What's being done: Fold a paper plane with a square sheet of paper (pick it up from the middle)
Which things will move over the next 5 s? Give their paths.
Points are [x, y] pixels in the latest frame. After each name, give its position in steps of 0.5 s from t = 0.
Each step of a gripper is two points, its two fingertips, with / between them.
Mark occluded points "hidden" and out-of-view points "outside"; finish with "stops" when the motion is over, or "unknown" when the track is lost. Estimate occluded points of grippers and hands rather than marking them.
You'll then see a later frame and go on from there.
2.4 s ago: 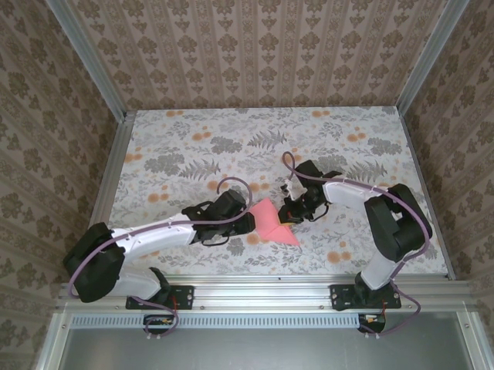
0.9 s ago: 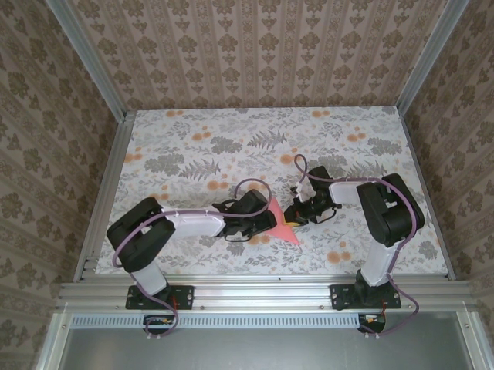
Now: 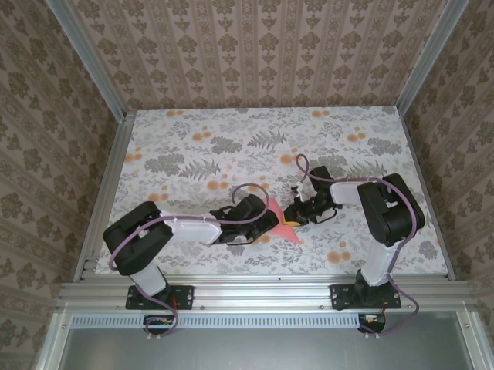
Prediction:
pink paper: [278, 221] [279, 221] [272, 216] [262, 211] [261, 211] [261, 210] [261, 210] stops
robot's left gripper: [266, 227]/[275, 221] [270, 224]/[274, 222] [260, 219]/[260, 219] [253, 216]/[253, 216] [254, 214]/[254, 214] [255, 213]/[255, 213] [254, 213]/[255, 212] [244, 211]/[253, 203] [237, 211]/[246, 204] [248, 208]/[255, 203] [258, 203]/[264, 199]
robot's right gripper: [283, 222]/[284, 223] [283, 221]/[285, 222] [285, 215]/[290, 217] [274, 214]/[281, 210] [262, 234]/[268, 222] [262, 228]/[266, 219] [265, 221]/[266, 220] [267, 220]/[268, 220] stops

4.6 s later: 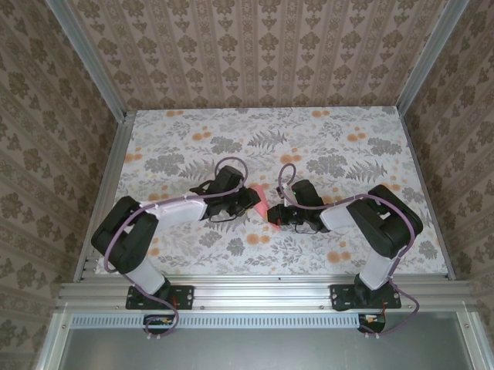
robot's left gripper: [252, 205]/[258, 201] [259, 204]/[264, 200] [259, 204]/[264, 201] [260, 205]/[265, 202] [260, 205]/[265, 202] [260, 205]/[265, 202] [260, 205]/[265, 202] [257, 206]/[263, 202] [256, 205]/[261, 202] [256, 205]/[262, 201] [256, 199]/[266, 193]

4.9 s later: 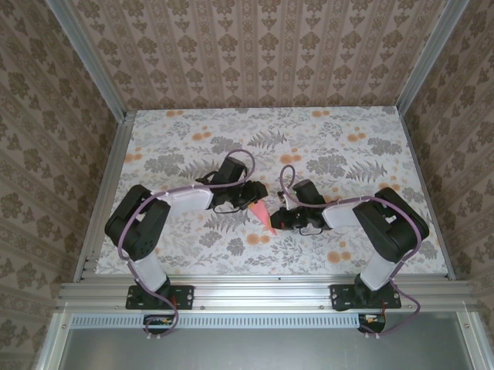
robot's left gripper: [256, 201]/[265, 195] [255, 197]/[266, 191] [262, 207]/[271, 203] [262, 209]/[270, 206] stops
robot's right gripper: [269, 224]/[269, 224] [269, 224]/[269, 224] [269, 224]/[269, 224] [269, 224]/[269, 224] [271, 224]/[275, 224] [269, 221]/[269, 221] [269, 226]/[269, 227] [269, 228]/[270, 228] [270, 229]/[270, 229] [274, 234]/[274, 234] [268, 223]/[268, 223]

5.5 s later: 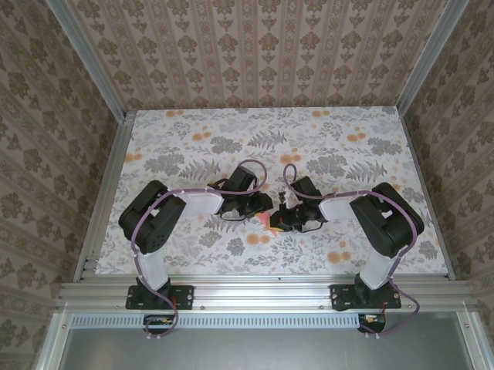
robot's left gripper: [263, 211]/[270, 207] [264, 209]/[273, 205] [264, 194]/[274, 191] [254, 202]/[263, 200] [257, 203]/[265, 200] [261, 205]/[269, 203] [260, 206]/[271, 203] [266, 209]/[275, 205] [266, 205]/[275, 201] [266, 215]/[274, 211] [266, 215]/[273, 211]

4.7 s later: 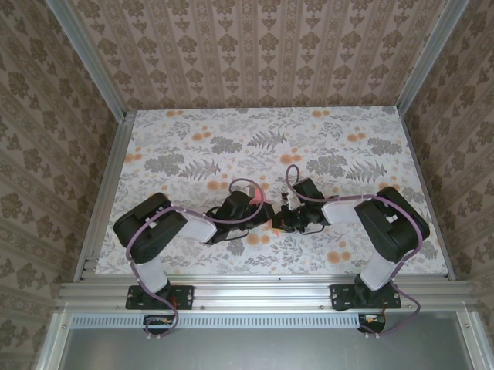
robot's left gripper: [266, 215]/[273, 211] [266, 215]/[273, 211] [266, 214]/[272, 211] [261, 208]/[268, 205] [262, 205]/[268, 202] [254, 200]/[260, 196] [246, 196]/[252, 191] [230, 193]/[237, 188] [244, 190]/[250, 186] [251, 200]/[257, 197] [245, 197]/[251, 194]

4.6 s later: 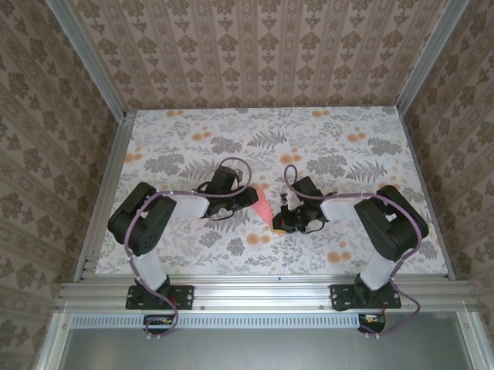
robot's left gripper: [250, 200]/[256, 197] [245, 196]/[251, 193] [239, 192]/[245, 189] [234, 189]/[241, 186] [262, 202]/[266, 201] [263, 208]/[266, 208] [263, 208]/[266, 208] [263, 208]/[266, 208] [263, 209]/[267, 208] [263, 208]/[267, 208] [268, 199]/[274, 197]

